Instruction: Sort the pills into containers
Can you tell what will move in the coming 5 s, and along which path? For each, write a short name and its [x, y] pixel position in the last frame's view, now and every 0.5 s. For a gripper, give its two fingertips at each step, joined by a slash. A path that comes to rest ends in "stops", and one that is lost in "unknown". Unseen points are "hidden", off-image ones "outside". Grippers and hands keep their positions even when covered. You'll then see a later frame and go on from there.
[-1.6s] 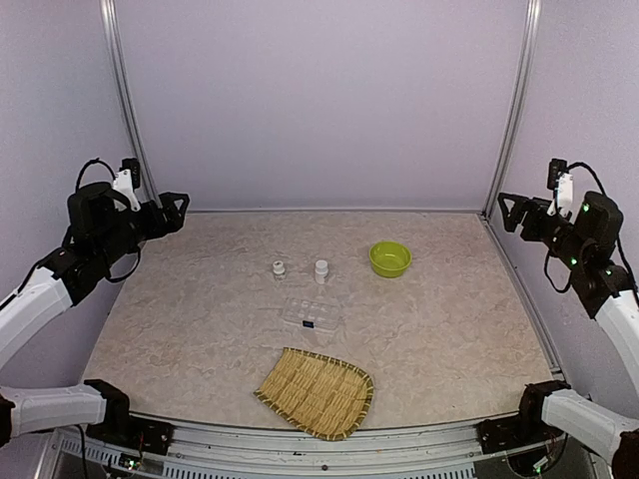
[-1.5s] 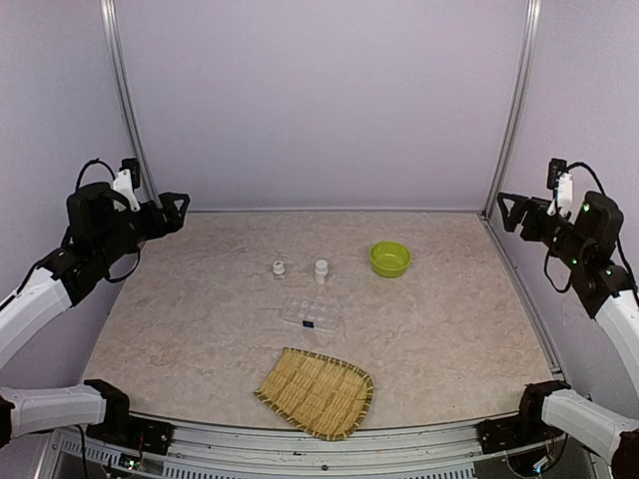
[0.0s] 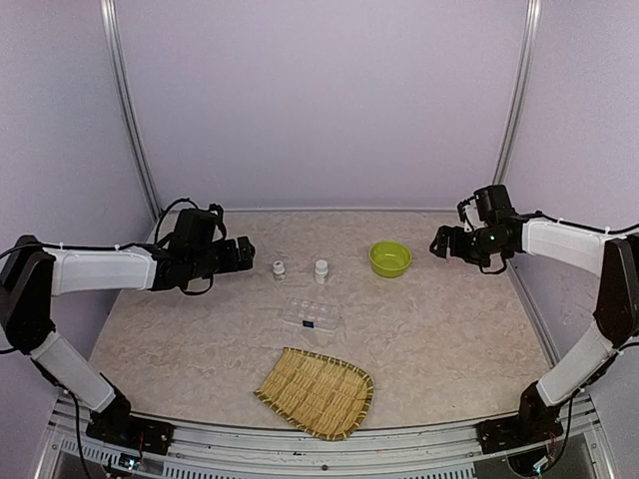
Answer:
clear plastic pill organizer: [312, 314] [312, 314] [312, 314] [312, 314] [312, 314] [312, 314] [312, 314] [311, 314] [309, 315] [311, 306] [313, 273]
robot's left gripper: [218, 255]/[253, 250] [240, 261]/[276, 259] [249, 261]/[285, 262] [255, 292]/[289, 298] [250, 298]/[284, 302] [240, 302]/[275, 304] [240, 303]/[274, 305] [240, 303]/[274, 305] [240, 303]/[275, 305] [240, 305]/[274, 307] [253, 285]/[280, 285]
robot's right gripper: [431, 248]/[462, 256] [429, 249]/[461, 255] [417, 269]/[447, 270] [384, 302]/[414, 292] [330, 310]/[356, 284] [321, 323]/[343, 294] [319, 332]/[337, 302] [315, 331]/[330, 302] [316, 334]/[328, 308] [321, 332]/[332, 311] [317, 283]/[334, 264]

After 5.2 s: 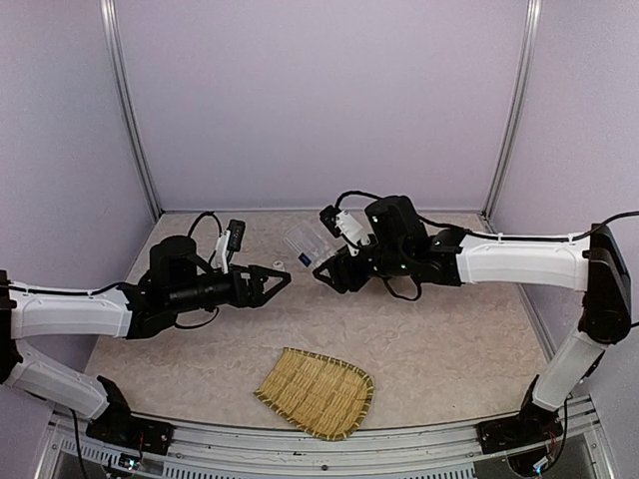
clear plastic pill organizer: [313, 249] [312, 252] [314, 250] [317, 248] [321, 254] [321, 255] [318, 255] [319, 256] [322, 257] [321, 261] [321, 262]
robot's left gripper: [267, 275]/[289, 277] [292, 269]/[304, 274] [303, 267]/[311, 268] [304, 268]/[310, 269] [305, 266]/[308, 266] [300, 272]/[311, 270] [304, 272]/[314, 270] stops
robot's right gripper: [315, 274]/[335, 259] [313, 281]/[330, 269] [308, 280]/[328, 268] [315, 273]/[338, 262] [317, 285]/[341, 272] [315, 282]/[338, 269] [313, 284]/[337, 270] [314, 284]/[338, 270] [318, 286]/[343, 272] stops

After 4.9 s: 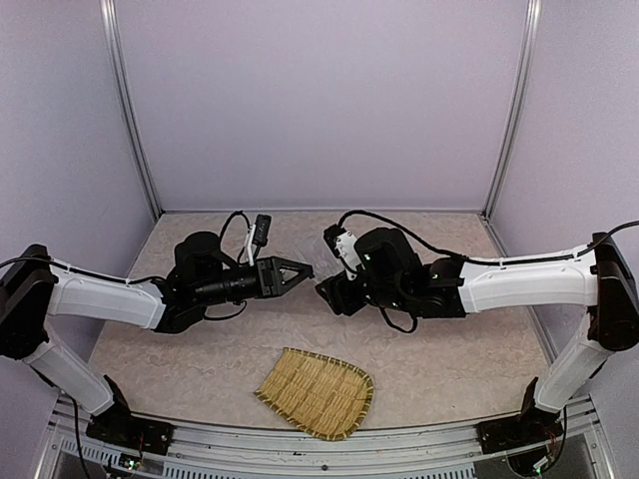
clear plastic pill organizer: [321, 261] [322, 266] [323, 265] [307, 287] [298, 299] [298, 294] [298, 291] [299, 293] [300, 295] [304, 299] [307, 306]
robot's left gripper: [305, 271]/[311, 269] [306, 279]/[311, 277] [308, 280]/[310, 279] [310, 279]/[310, 279] [308, 282]/[308, 282] stops
robot's right gripper: [318, 289]/[343, 274] [321, 294]/[344, 278] [322, 292]/[346, 276] [321, 293]/[349, 275] [314, 300]/[350, 275] [309, 304]/[341, 282] [313, 307]/[339, 290] [316, 303]/[333, 292] [317, 302]/[331, 294] [319, 302]/[327, 297] [320, 302]/[325, 299]

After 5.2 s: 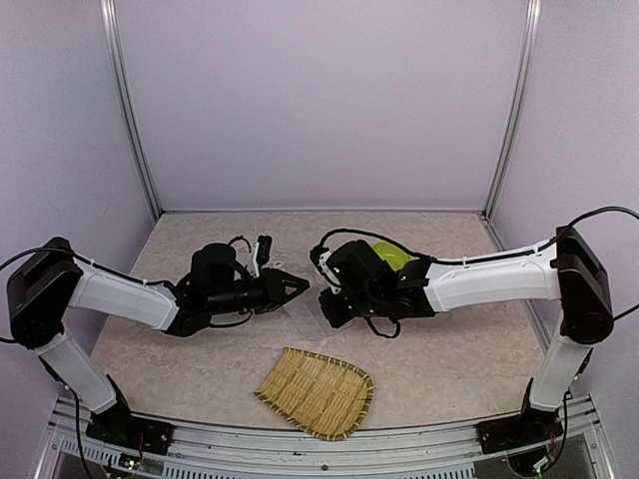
robot's left gripper: [303, 287]/[307, 284] [284, 301]/[296, 295] [279, 316]/[294, 309] [282, 318]/[301, 310] [286, 317]/[301, 309] [289, 311]/[297, 306] [289, 307]/[294, 302] [292, 294]/[296, 290] [299, 292]/[302, 289] [302, 293]/[305, 290] [304, 294]/[307, 291]
robot's right gripper: [321, 303]/[329, 299] [333, 295]/[350, 287] [337, 308]/[354, 300] [336, 311]/[353, 303] [336, 313]/[354, 305] [337, 314]/[355, 306] [342, 316]/[359, 308] [344, 303]/[363, 295] [338, 303]/[357, 295] [330, 305]/[347, 297] [342, 294]/[368, 283]

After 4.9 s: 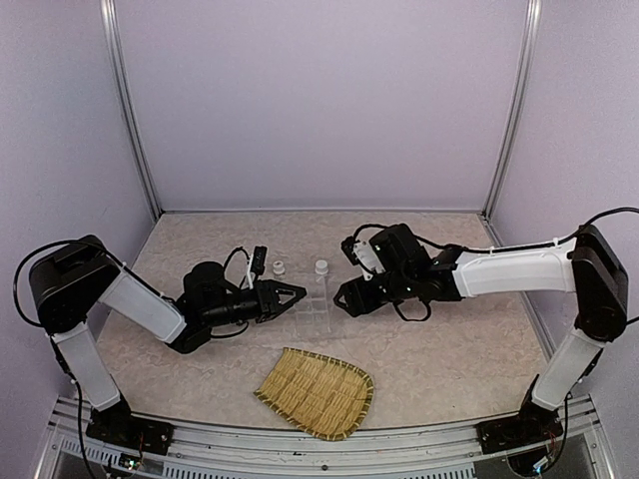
clear plastic pill organizer: [316, 305] [333, 311] [345, 317] [338, 320] [338, 320] [339, 320] [341, 320] [344, 319] stops
robot's left gripper: [302, 295]/[305, 292] [315, 294]/[320, 290] [322, 306]/[328, 300] [303, 309]/[321, 299] [291, 308]/[309, 300] [295, 319]/[308, 314] [303, 320]/[315, 316] [314, 317]/[326, 313] [322, 314]/[334, 309] [314, 317]/[331, 311] [303, 316]/[328, 308]
robot's right gripper: [336, 301]/[358, 290] [371, 276]/[402, 267] [376, 286]/[408, 276] [375, 301]/[406, 291] [365, 316]/[390, 308] [356, 336]/[378, 329] [353, 340]/[375, 333] [354, 322]/[378, 316] [359, 309]/[383, 304] [361, 325]/[390, 319] [349, 340]/[375, 335]

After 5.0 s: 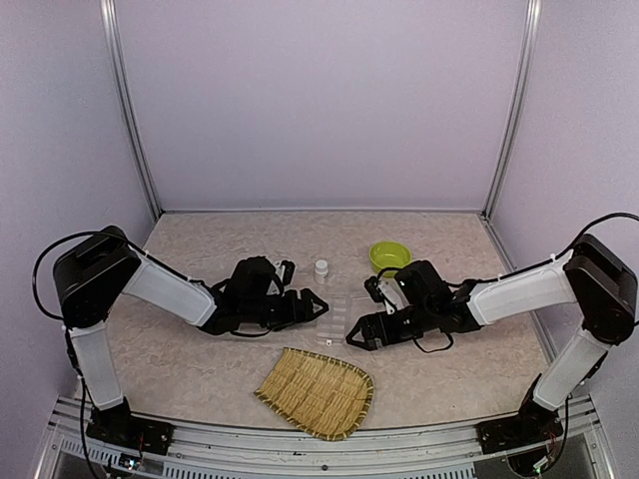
robot's left gripper: [303, 316]/[327, 308] [296, 315]/[320, 307] [304, 321]/[327, 313] [318, 328]/[340, 320] [334, 330]/[355, 323] [308, 301]/[332, 293] [272, 257]/[305, 253] [262, 260]/[291, 262] [266, 265]/[287, 268] [268, 263]/[281, 264] [273, 264]/[282, 265]
robot's right gripper: [348, 340]/[374, 334] [347, 330]/[375, 327] [351, 323]/[380, 321] [375, 302]/[407, 302] [384, 299]/[417, 299] [386, 305]/[419, 304] stops

